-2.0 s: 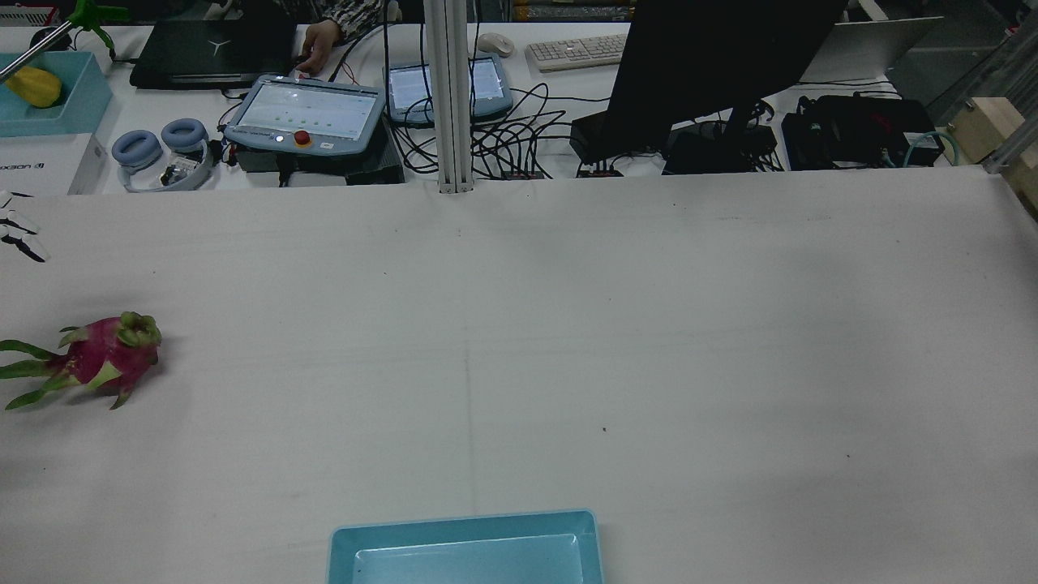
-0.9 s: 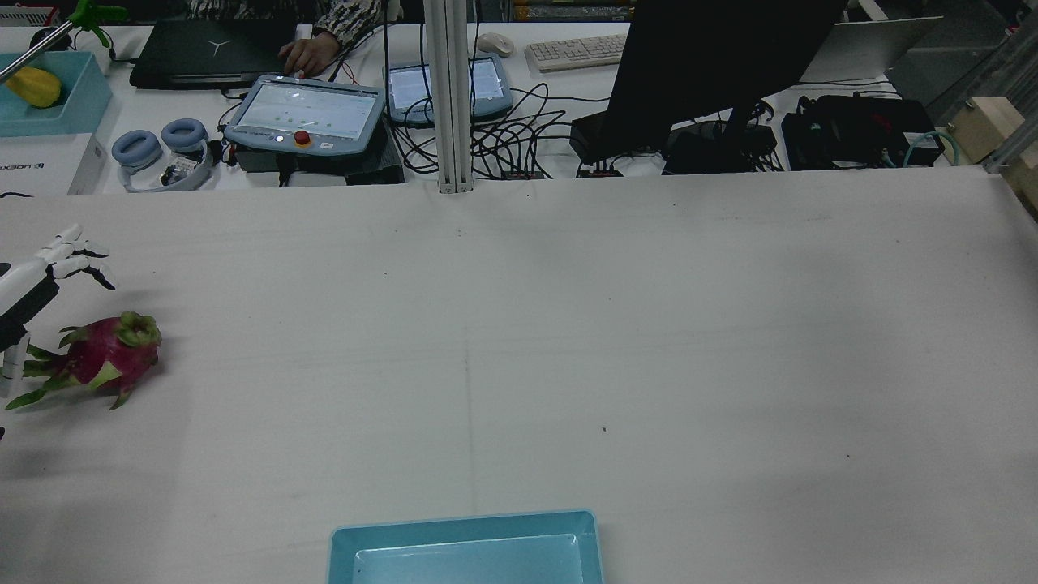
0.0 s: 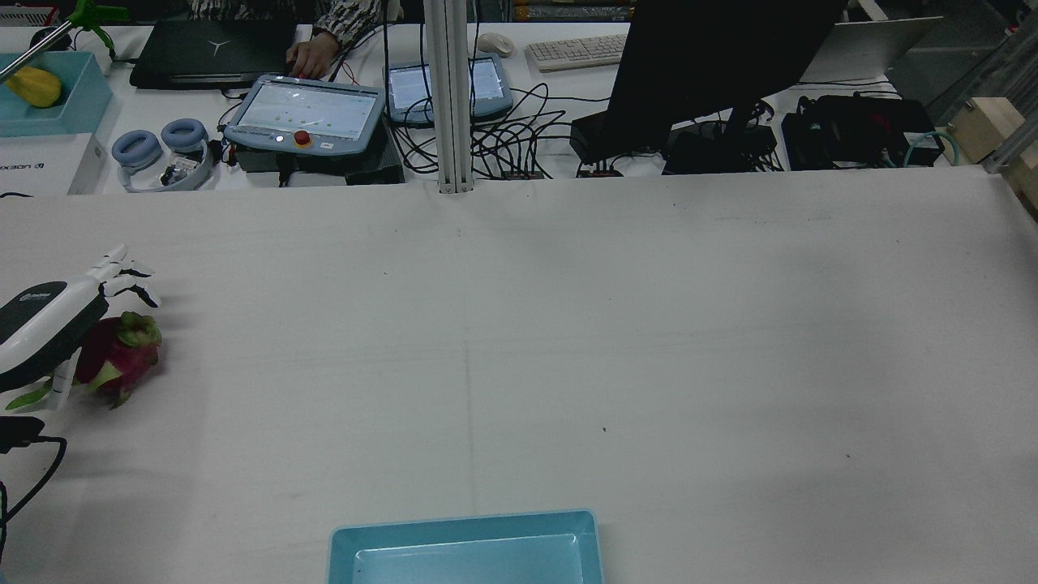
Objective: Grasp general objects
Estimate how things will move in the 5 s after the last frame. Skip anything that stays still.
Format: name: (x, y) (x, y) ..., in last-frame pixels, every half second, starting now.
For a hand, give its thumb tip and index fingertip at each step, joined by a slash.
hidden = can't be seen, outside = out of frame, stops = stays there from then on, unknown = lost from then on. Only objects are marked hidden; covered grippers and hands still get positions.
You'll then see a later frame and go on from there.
pink and green dragon fruit: (105, 355) (105, 355) (105, 355) (106, 355) (111, 355) (116, 355) (120, 351) (120, 349) (122, 342) (121, 322) (98, 284)
white five-fingered robot hand: (57, 407)/(157, 307) (66, 407)/(164, 309) (67, 407)/(166, 313) (66, 405)/(167, 319) (63, 397)/(167, 330) (61, 389)/(168, 341) (66, 386)/(170, 339) (66, 386)/(172, 337) (57, 391)/(176, 327) (50, 373)/(174, 306) (22, 325)/(152, 269)

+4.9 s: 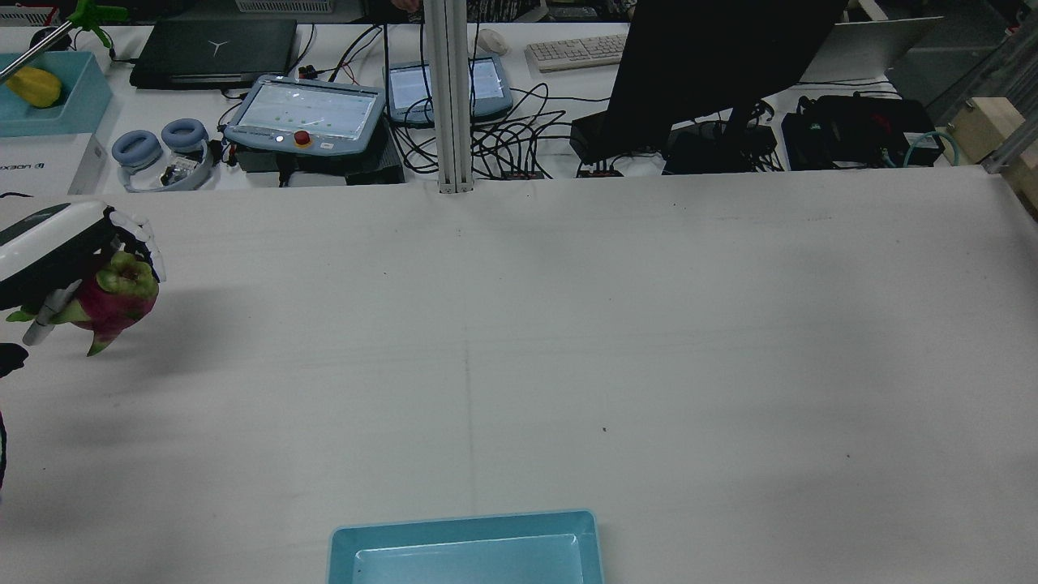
pink and green dragon fruit: (109, 294) (63, 252) (68, 254) (134, 304) (213, 378) (297, 483) (383, 565) hidden hidden hidden hidden
white five-fingered robot hand: (29, 342)/(162, 279) (0, 269)/(119, 237) (0, 287)/(123, 243) (60, 340)/(187, 296) (139, 412)/(261, 380) (224, 506)/(346, 496) (313, 571)/(435, 570) (357, 582)/(479, 582) (371, 582)/(488, 582) (366, 582)/(553, 582) (317, 582)/(504, 582)

